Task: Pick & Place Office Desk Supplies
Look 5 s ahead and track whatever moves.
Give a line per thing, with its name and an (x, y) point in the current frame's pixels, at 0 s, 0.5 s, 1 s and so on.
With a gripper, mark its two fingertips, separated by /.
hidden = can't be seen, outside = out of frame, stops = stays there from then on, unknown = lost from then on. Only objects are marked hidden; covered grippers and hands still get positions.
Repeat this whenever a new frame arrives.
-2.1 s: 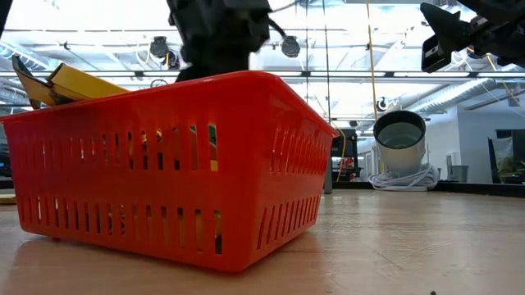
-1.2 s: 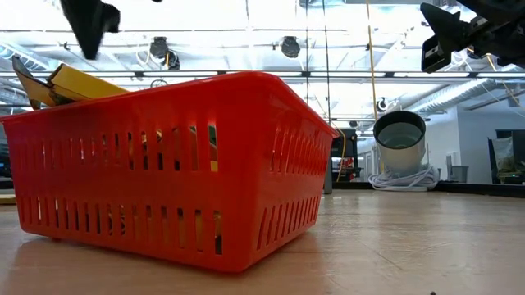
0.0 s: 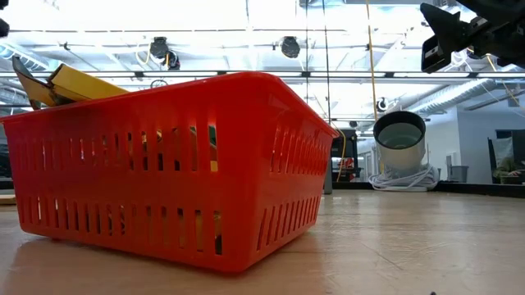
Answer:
small blue plastic basket: hidden hidden hidden hidden hidden hidden (12, 42) (87, 9) (192, 20) (198, 72) (197, 95)
robot's left gripper: outside outside outside outside outside outside outside (85, 19)/(85, 18) (185, 25)/(185, 24) (189, 64)/(189, 64) (182, 96)/(182, 95)

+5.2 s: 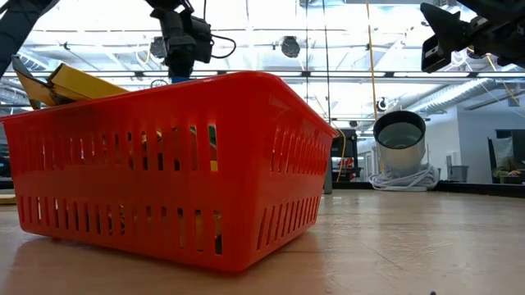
robot's left gripper: (186, 93)/(186, 93) (195, 102)/(195, 101) (190, 103)/(190, 103) (187, 107)/(188, 104) (192, 94)/(193, 89) (186, 62)/(186, 56) (186, 38)/(191, 27) (150, 34)/(153, 20) (96, 29)/(87, 11) (23, 6)/outside (17, 70)/(5, 56)

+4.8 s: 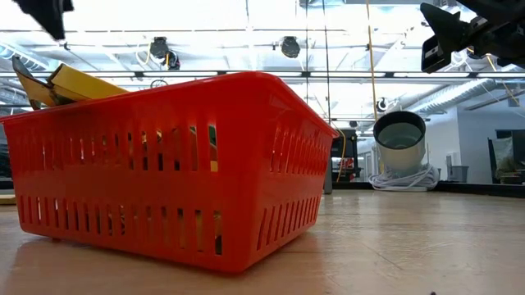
robot's left gripper: (60, 35)/(50, 17) outside outside outside outside outside outside outside outside outside outside

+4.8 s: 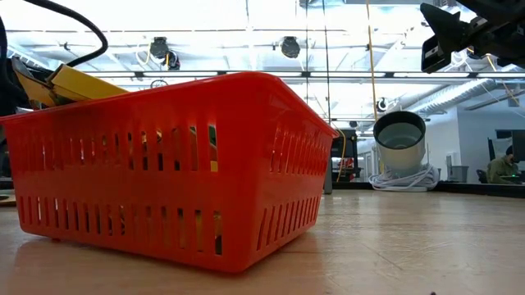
yellow Crayola crayon box: (7, 197) (8, 178) (47, 127) (111, 55) hidden hidden hidden (294, 0) (287, 16) (275, 56) (264, 59)
yellow box with open flap: (123, 123) (123, 123) (123, 123) (123, 123) (123, 123) (123, 123) (123, 123) (123, 123) (123, 123) (125, 121) (138, 114)
robot's left gripper: outside outside (46, 101)/(46, 101) outside outside outside outside outside outside outside outside

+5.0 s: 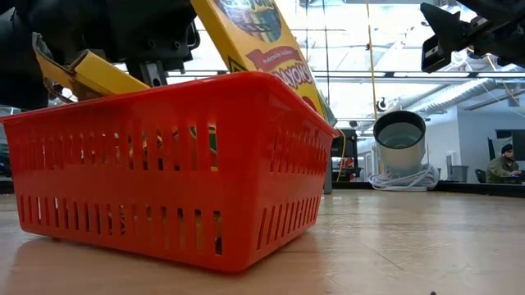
yellow Crayola crayon box: (264, 59) (257, 61) (251, 57) (244, 59) (232, 82) (223, 87) (199, 98) (175, 110) (154, 117) (144, 105) (156, 131)
yellow box with open flap: (138, 114) (135, 112) (131, 116) (132, 116) (136, 107) (127, 120) (130, 120) (132, 119) (135, 118) (141, 115) (139, 115)
robot's left gripper: outside outside outside outside (198, 4)/(198, 4) (182, 20)/(182, 18) (171, 47)/outside (167, 73)/outside (127, 94)/(122, 16) (100, 65)/outside (77, 46)/outside

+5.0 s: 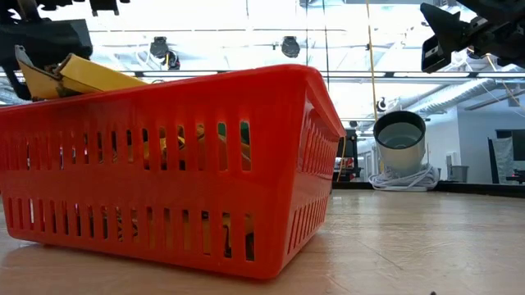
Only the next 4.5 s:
robot's left gripper: (77, 46)/outside (140, 42)/outside (177, 74)/(176, 1) (199, 75)/(193, 29) (211, 91)/(210, 55) (222, 111)/(222, 73) (226, 125)/(225, 78) (222, 139)/(216, 93) (217, 60)/outside (188, 50)/outside

